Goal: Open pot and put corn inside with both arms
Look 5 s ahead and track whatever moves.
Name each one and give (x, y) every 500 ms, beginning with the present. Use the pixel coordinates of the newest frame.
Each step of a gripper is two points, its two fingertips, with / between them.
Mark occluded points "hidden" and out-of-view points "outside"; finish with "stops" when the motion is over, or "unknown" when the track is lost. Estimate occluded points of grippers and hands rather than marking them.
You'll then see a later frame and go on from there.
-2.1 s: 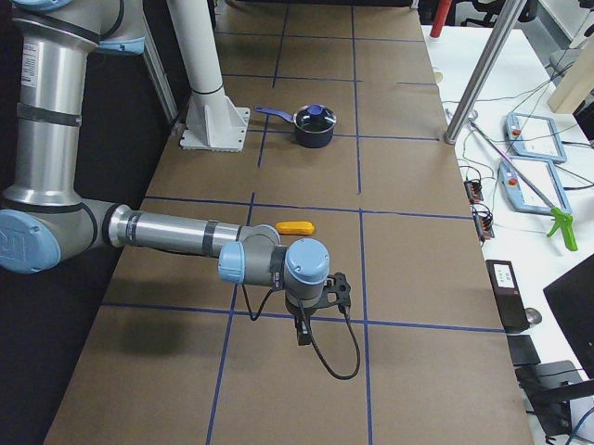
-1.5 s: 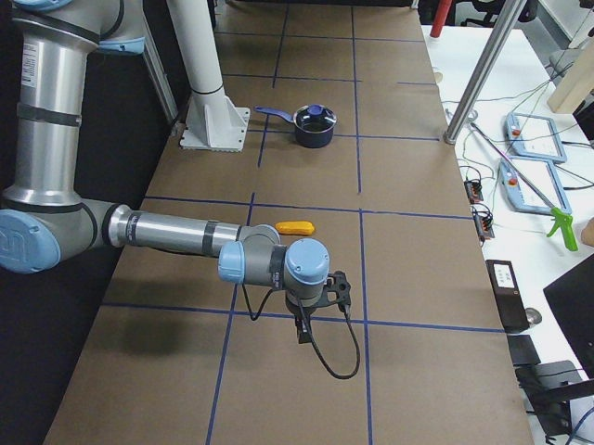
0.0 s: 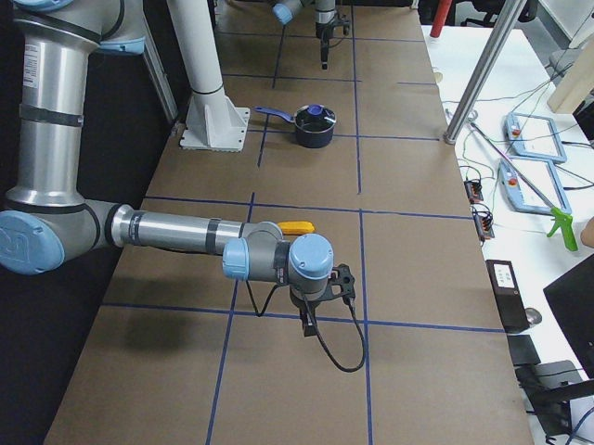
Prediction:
glass lid with blue knob: (315, 117) (315, 117) (315, 117) (315, 117) (315, 117) (315, 116) (315, 105) (316, 91) (317, 84) (316, 83) (312, 91)
right gripper: (325, 70)/(325, 64) (323, 92)/(323, 86) (322, 113)/(322, 107) (322, 116)/(322, 109) (316, 115)/(316, 109) (313, 114)/(313, 108) (313, 103)/(313, 99) (313, 90)/(313, 85) (314, 83)/(315, 78) (313, 82)/(314, 77) (309, 91)/(310, 85)

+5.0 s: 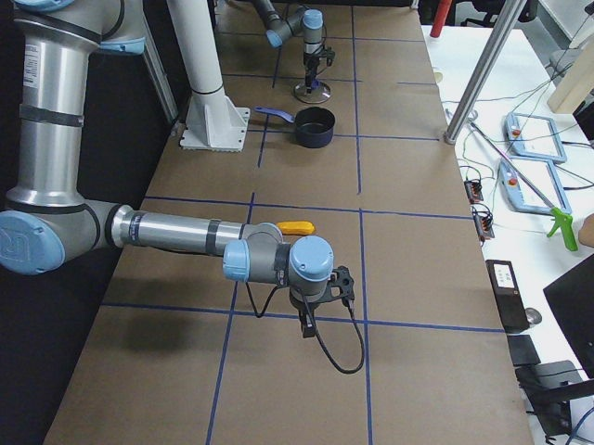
yellow corn cob: (295, 228) (295, 228) (295, 228) (295, 228) (295, 228) (295, 228) (295, 228) (298, 219) (306, 190) (311, 161) (313, 130)
left gripper: (309, 337)/(308, 327) (312, 333)/(310, 323) (314, 329)/(313, 319) (313, 310)/(312, 301) (309, 278)/(308, 269) (305, 246)/(305, 236) (298, 239)/(298, 229) (296, 231)/(296, 221) (305, 201)/(305, 192) (311, 169)/(311, 161) (312, 136)/(312, 130)

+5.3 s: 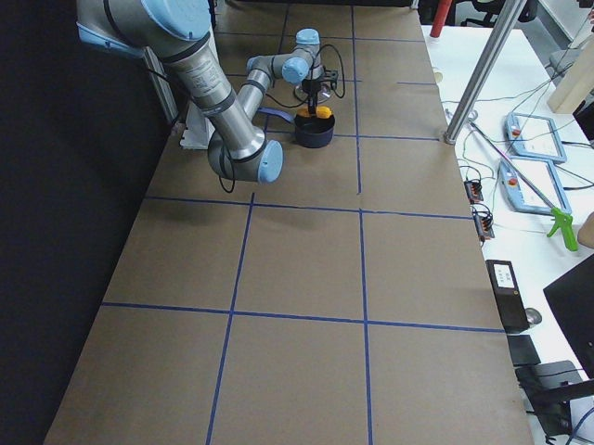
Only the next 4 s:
yellow corn cob: (314, 112) (314, 120) (315, 127) stops
left gripper: (313, 117)/(313, 111) (333, 135)/(335, 130) (353, 153)/(357, 148) (346, 222)/(349, 216) (330, 306)/(332, 298) (321, 324)/(322, 315) (313, 328)/(314, 319) (307, 331)/(308, 322) (307, 331)/(308, 322)

